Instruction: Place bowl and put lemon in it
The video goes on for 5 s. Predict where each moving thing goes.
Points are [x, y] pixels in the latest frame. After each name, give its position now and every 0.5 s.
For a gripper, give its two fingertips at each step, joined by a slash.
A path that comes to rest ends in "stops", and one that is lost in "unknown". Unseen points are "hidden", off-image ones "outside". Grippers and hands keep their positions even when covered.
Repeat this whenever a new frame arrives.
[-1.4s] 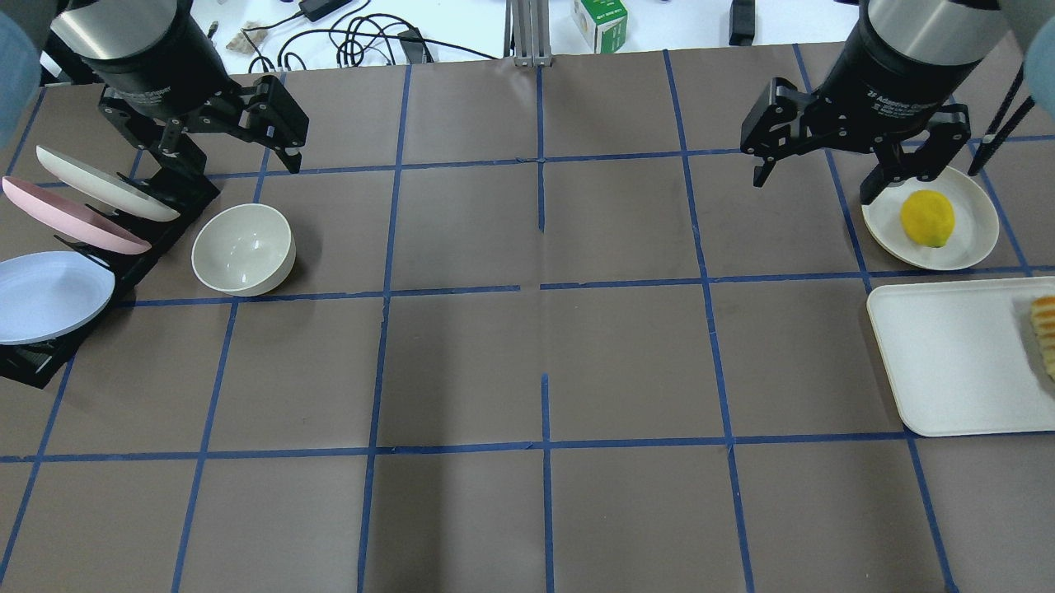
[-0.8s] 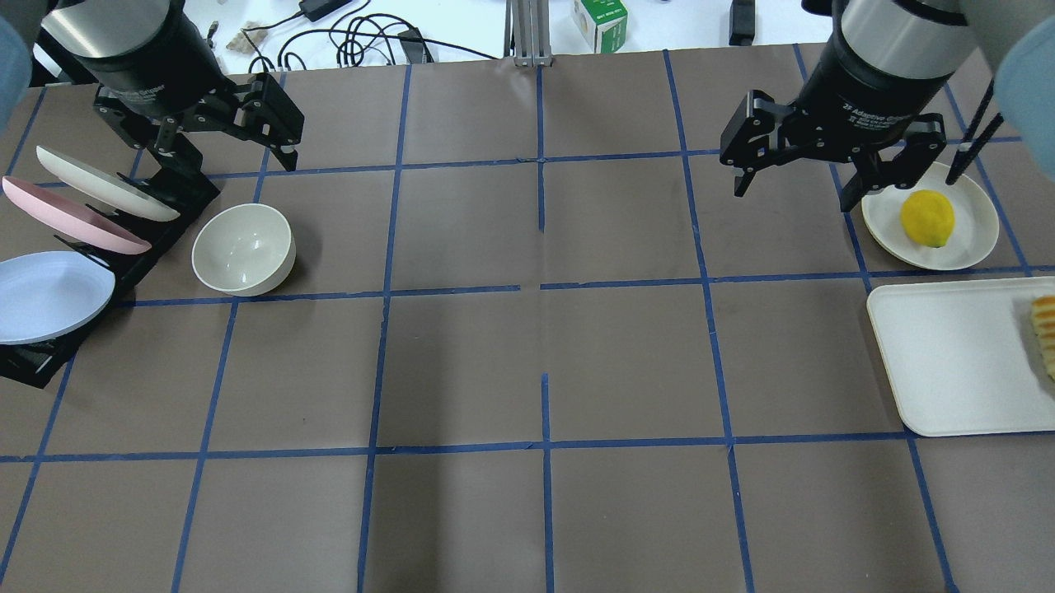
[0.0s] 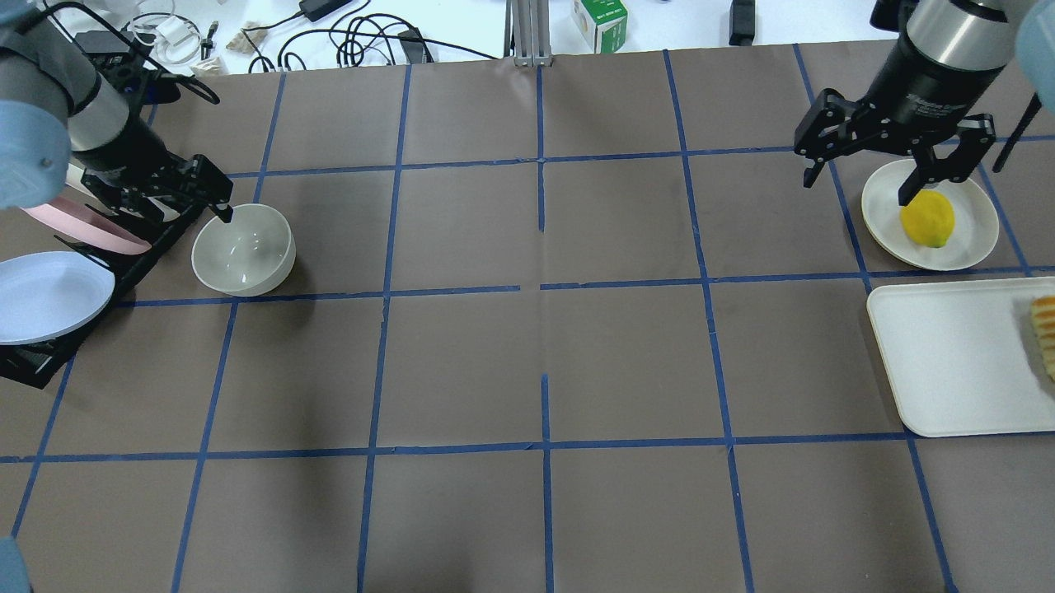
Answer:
white bowl: [244, 249] [244, 249] [245, 249] [247, 249] [249, 249] [246, 255] [275, 232] [409, 213] [507, 219] [531, 241] [532, 249]
yellow lemon: [928, 217] [928, 217] [928, 217] [928, 217] [930, 217] [943, 216] [935, 204] [900, 202] [839, 200] [762, 201] [690, 207]
robot's left gripper: [164, 221]/[227, 217] [172, 247]/[229, 244] [185, 259]/[239, 258] [196, 261]/[246, 259] [217, 260]/[226, 260] [211, 263]/[211, 263] [225, 239]/[225, 239] [356, 215]/[356, 215] [469, 233]/[469, 233] [493, 254]/[493, 254] [415, 219]/[463, 201]
robot's right gripper: [808, 183]/[895, 199] [880, 179]/[955, 183] [903, 197]/[965, 190] [892, 216]/[951, 208] [892, 218]/[948, 213] [919, 213]/[958, 211] [908, 200]/[950, 200] [875, 198]/[919, 202] [814, 195]/[859, 202] [733, 199]/[779, 204] [665, 208]/[709, 212]

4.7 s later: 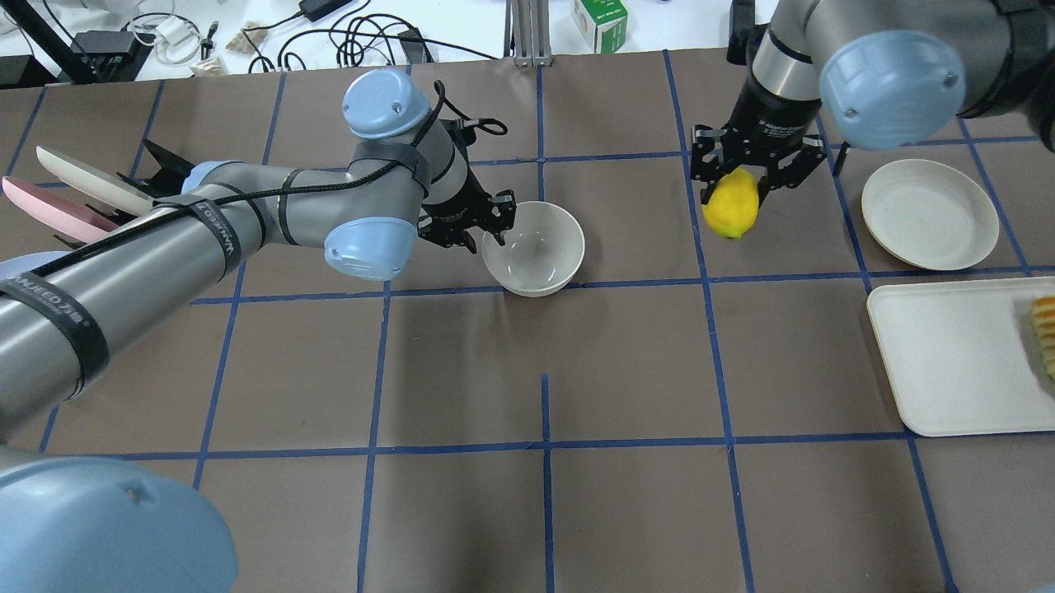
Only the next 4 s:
yellow lemon: [732, 203] [661, 211] [592, 228] [530, 264] [534, 258] stops
robot's left gripper: [477, 242]/[494, 237] [364, 204]/[423, 181] [252, 171]/[328, 155] [234, 162]/[319, 152] [216, 179]/[304, 178] [226, 185]/[314, 184] [220, 177]/[310, 175] [207, 170]/[298, 168] [213, 171]/[303, 169]
robot's right gripper: [703, 201]/[747, 205] [627, 207]/[670, 213] [528, 238]/[567, 244] [511, 258]/[549, 263] [517, 250]/[553, 254] [520, 251]/[556, 255] [515, 233]/[572, 240] [598, 181]/[665, 188] [709, 163]/[792, 166]

